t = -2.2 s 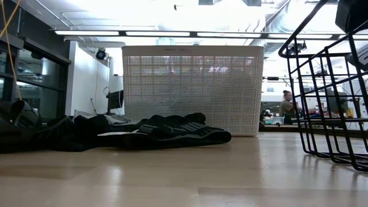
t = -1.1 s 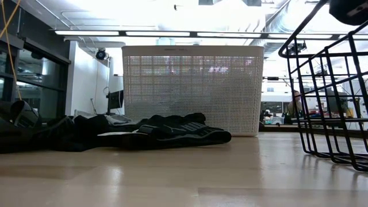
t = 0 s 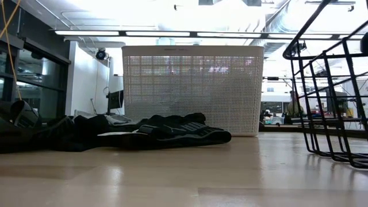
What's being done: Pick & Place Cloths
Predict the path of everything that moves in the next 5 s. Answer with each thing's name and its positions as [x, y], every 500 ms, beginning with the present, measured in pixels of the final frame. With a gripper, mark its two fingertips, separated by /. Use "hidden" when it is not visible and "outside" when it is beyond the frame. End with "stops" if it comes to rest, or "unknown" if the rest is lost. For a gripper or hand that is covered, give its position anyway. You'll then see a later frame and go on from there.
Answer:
black garment with white tag: [169, 132] [169, 132] [169, 132] [169, 132] [169, 132] [169, 132] [168, 133] [167, 132] [192, 100] [222, 54] [234, 13]
robot's left gripper: outside outside outside outside [175, 36]/[186, 13] [169, 85]/[169, 77] [169, 117]/[163, 118] [166, 124]/[165, 125] [169, 98]/[169, 98] outside outside
robot's right gripper: outside outside outside outside outside outside/[357, 15] outside/[354, 15] outside/[351, 15] outside/[348, 15] outside/[338, 12] outside

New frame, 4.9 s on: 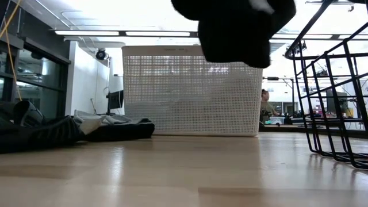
black garment with white tag: [235, 13] [232, 13] [253, 2] [247, 2] [241, 1] [244, 1] [263, 1] [322, 2] [353, 13] [356, 61] [366, 111]
robot's right gripper: outside/[326, 3] outside outside outside outside outside outside outside outside outside outside

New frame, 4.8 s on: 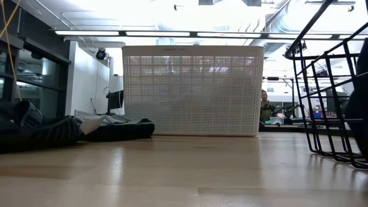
black garment with white tag: [366, 105] [365, 121] [360, 124] [351, 114] [350, 112] [350, 112] [350, 113] [349, 118] [349, 121] [348, 119] [348, 118]
black wire basket: [351, 90] [351, 90] [346, 91] [338, 92] stops
robot's right gripper: outside outside outside outside outside outside outside outside outside outside [342, 19]/[351, 35]

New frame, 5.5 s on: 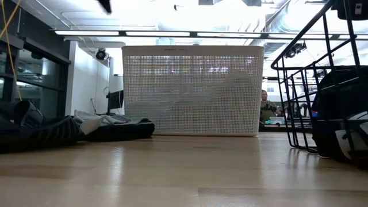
black garment with ribbed pattern: [30, 131] [30, 131] [30, 131] [30, 131] [31, 132] [32, 132] [37, 128] [90, 92] [172, 37] [219, 16] [234, 14]
robot's left gripper: [115, 5]/outside [56, 63]/[77, 62] [5, 88]/[42, 88] outside/[31, 102] outside/[24, 132] outside/[5, 147] outside [97, 64]/[98, 63] outside outside outside
robot's right gripper: outside/[336, 10] outside outside outside outside outside outside outside outside outside outside

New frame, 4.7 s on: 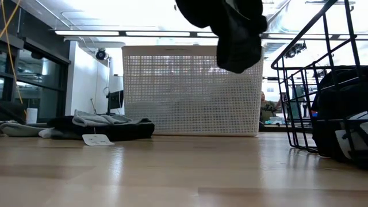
black garment with white tag: [348, 117] [348, 117] [348, 117] [348, 117] [348, 117] [348, 117] [348, 117] [348, 118] [348, 118] [347, 120] [345, 124]
black garment with ribbed pattern: [229, 17] [237, 12] [225, 5] [244, 4] [267, 2] [303, 4] hidden hidden hidden [355, 57] [350, 72]

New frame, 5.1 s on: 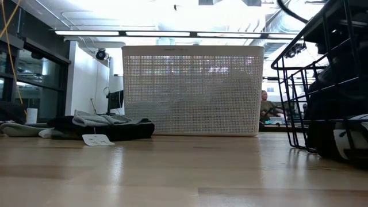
black garment with ribbed pattern: [349, 75] [350, 68] [347, 65] [348, 65] [350, 66] [352, 68] [350, 67] [347, 66] stops
robot's left gripper: outside outside outside outside outside outside outside outside outside [151, 4]/outside [147, 11]/outside

